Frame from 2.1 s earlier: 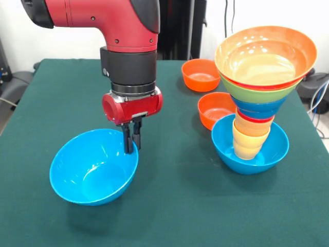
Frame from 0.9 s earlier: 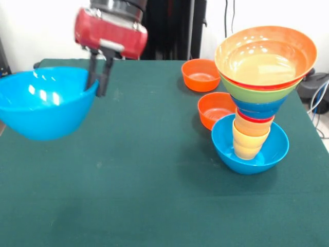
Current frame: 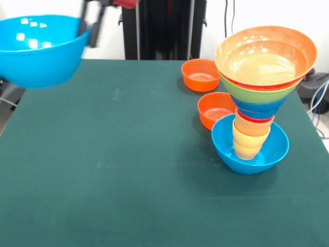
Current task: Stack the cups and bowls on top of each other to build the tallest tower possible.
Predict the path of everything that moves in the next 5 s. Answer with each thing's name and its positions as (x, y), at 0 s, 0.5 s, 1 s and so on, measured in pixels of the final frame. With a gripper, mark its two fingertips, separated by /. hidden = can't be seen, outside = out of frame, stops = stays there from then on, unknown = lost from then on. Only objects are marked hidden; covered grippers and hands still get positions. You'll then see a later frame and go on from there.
large blue bowl: (35, 50) (127, 43) (167, 35) (178, 28) (201, 29) (223, 37) (227, 41) (233, 31) (240, 22) (241, 28) (242, 39)
wide red-orange bowl: (266, 59) (266, 59) (266, 59) (266, 59) (266, 59) (265, 58) (262, 58) (262, 58) (262, 58) (262, 58) (258, 55)
gripper: (84, 46)/(84, 46) (176, 37)/(176, 37) (215, 30)/(215, 30) (227, 24)/(227, 24) (252, 22)/(252, 22) (270, 32)/(270, 32) (270, 39)/(270, 39) (276, 28)/(276, 28) (284, 19)/(284, 19) (284, 23)/(284, 23) (283, 38)/(283, 38)

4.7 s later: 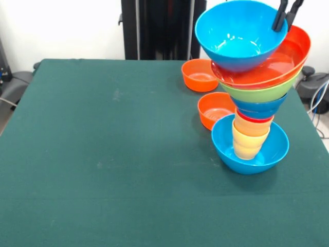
large blue bowl: (242, 35) (242, 41) (249, 43) (254, 45) (255, 48) (253, 51) stops
green bowl: (259, 76) (256, 70) (258, 74) (260, 76) stops
gripper: (284, 31)/(284, 31) (284, 41)/(284, 41) (291, 40)/(291, 40) (299, 42)/(299, 42) (304, 42)/(304, 42) (319, 42)/(296, 39) (319, 42)/(296, 39) (319, 42)/(297, 39) (323, 8)/(298, 4) outside outside

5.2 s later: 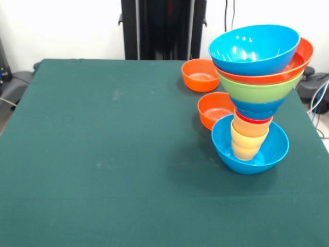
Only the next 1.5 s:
gripper: outside outside outside (79, 33)/(56, 34)

